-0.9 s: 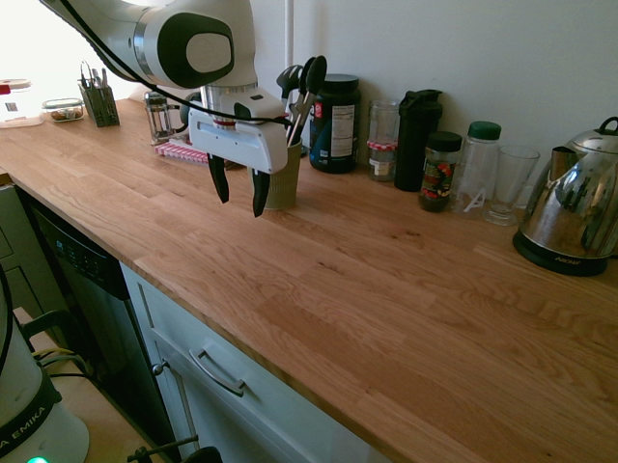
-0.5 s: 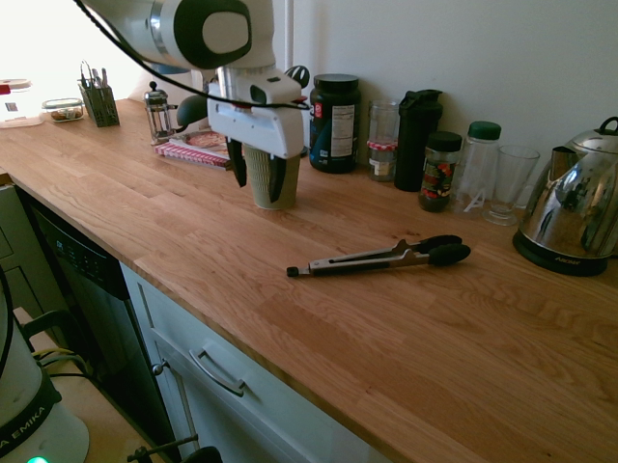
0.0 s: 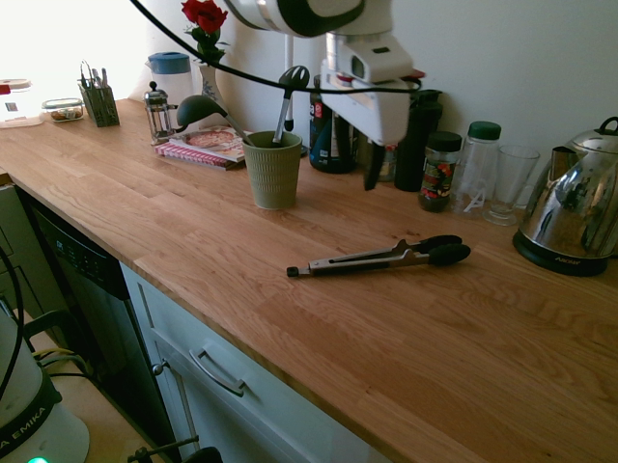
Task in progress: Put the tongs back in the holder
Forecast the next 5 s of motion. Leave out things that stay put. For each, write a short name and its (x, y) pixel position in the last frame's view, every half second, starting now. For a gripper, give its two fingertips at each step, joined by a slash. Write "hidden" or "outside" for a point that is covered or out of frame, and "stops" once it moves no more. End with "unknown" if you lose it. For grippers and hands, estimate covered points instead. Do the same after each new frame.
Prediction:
metal tongs with black tips: (384, 258) (384, 258) (384, 258) (384, 257) (379, 254) (378, 244) (378, 187) (369, 102) (319, 58) (296, 62) (293, 98)
gripper: (368, 183)/(346, 162) (413, 232)/(392, 207) (413, 250)/(393, 224) (411, 250)/(393, 226) (405, 247)/(395, 234) (400, 241)/(399, 240) (397, 174)/(397, 174) (374, 60)/(374, 60) outside (287, 17)/(287, 17) (286, 75)/(286, 75)

